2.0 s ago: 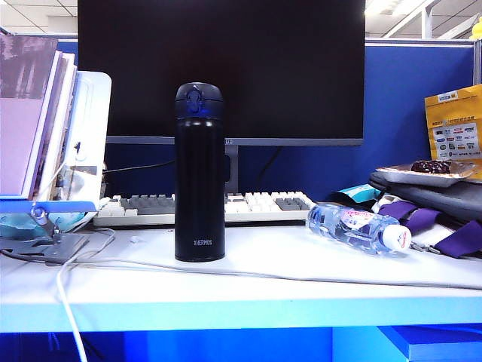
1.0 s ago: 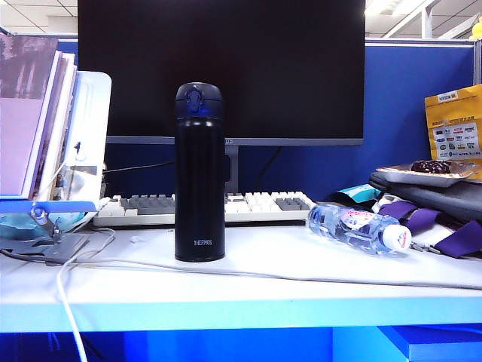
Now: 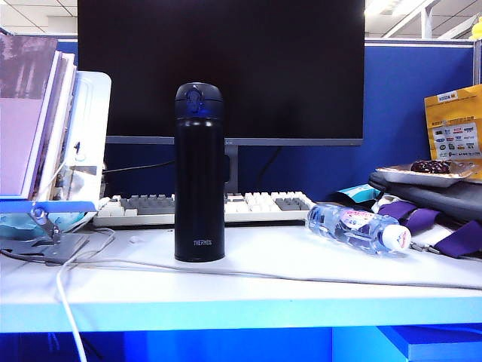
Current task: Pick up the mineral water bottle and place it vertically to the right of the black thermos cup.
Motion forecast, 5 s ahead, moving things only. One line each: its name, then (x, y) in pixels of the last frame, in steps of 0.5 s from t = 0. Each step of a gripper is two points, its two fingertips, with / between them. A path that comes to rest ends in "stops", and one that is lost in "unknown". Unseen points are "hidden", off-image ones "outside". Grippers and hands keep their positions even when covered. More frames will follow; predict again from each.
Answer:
clear mineral water bottle: (358, 228) (358, 228) (358, 228) (358, 228) (358, 228) (358, 228) (360, 224) (354, 201) (349, 188) (347, 159) (347, 122)
robot's right gripper: outside (378, 29)/(378, 30) (341, 115)/(366, 135) (355, 175)/(405, 187) (353, 204)/(401, 210) (359, 240)/(407, 241) (374, 248)/(403, 244) (362, 205)/(389, 203) (352, 169)/(376, 167) (343, 152)/(366, 151) (346, 107)/(370, 108)

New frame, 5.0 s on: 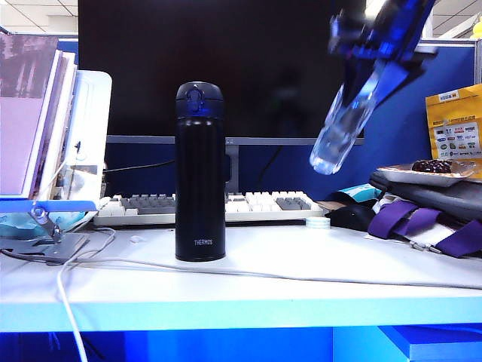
clear mineral water bottle: (347, 121) (354, 99) (342, 83) (321, 89) (332, 80) (334, 67) (335, 55) (332, 44) (332, 42) (334, 42) (326, 37)
robot's left gripper: outside outside outside outside outside outside outside outside (265, 18)/(266, 16) outside (264, 19)/outside
robot's right gripper: (347, 106)/(370, 107) (369, 48)/(395, 53) (352, 42)/(377, 55) (329, 43)/(353, 58) (347, 30)/(372, 46) (348, 16)/(373, 33) (352, 9)/(377, 27) outside/(376, 5) outside/(380, 4) outside/(382, 4) outside/(376, 0)

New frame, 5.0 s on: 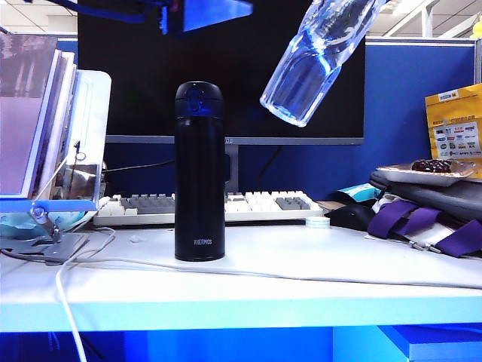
clear mineral water bottle: (326, 37) (320, 43) (312, 41) (309, 39) (302, 33) (296, 15) (289, 24) (289, 6) (301, 2) (311, 6) (319, 10)
robot's left gripper: (265, 19)/outside (338, 28)/(379, 5) (333, 35)/(377, 19) (347, 23)/(365, 16) (338, 18)/(357, 7) outside (306, 17)/outside outside outside outside (324, 10)/outside
robot's right gripper: outside/(376, 0) outside/(375, 6) outside outside outside outside outside outside outside outside outside

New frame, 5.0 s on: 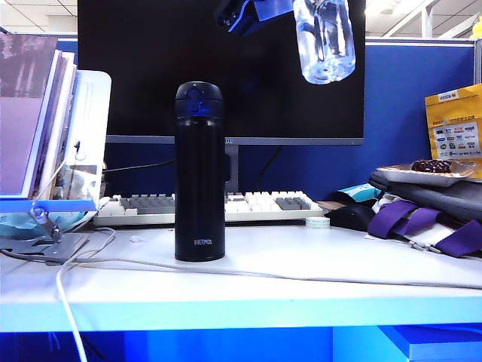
clear mineral water bottle: (319, 10) (318, 3) (316, 0) hidden hidden hidden (332, 15) (294, 71) (282, 121) (271, 169) (265, 182)
robot's left gripper: (323, 10)/outside outside outside outside outside stops
robot's right gripper: outside outside outside outside outside outside outside (275, 16)/(299, 27) (259, 85)/(282, 90) (248, 119)/(271, 123) (238, 142)/(260, 145)

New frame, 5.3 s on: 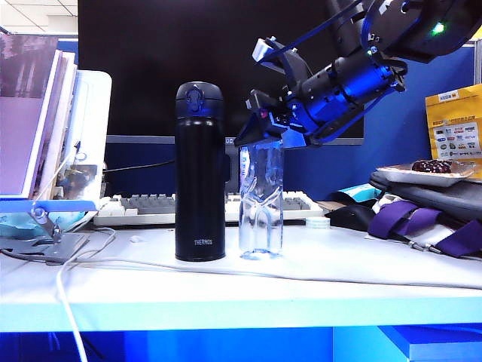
robot's right gripper: (238, 142)/(260, 145) (225, 130)/(257, 137) (234, 56)/(258, 65) outside outside outside outside outside outside stops

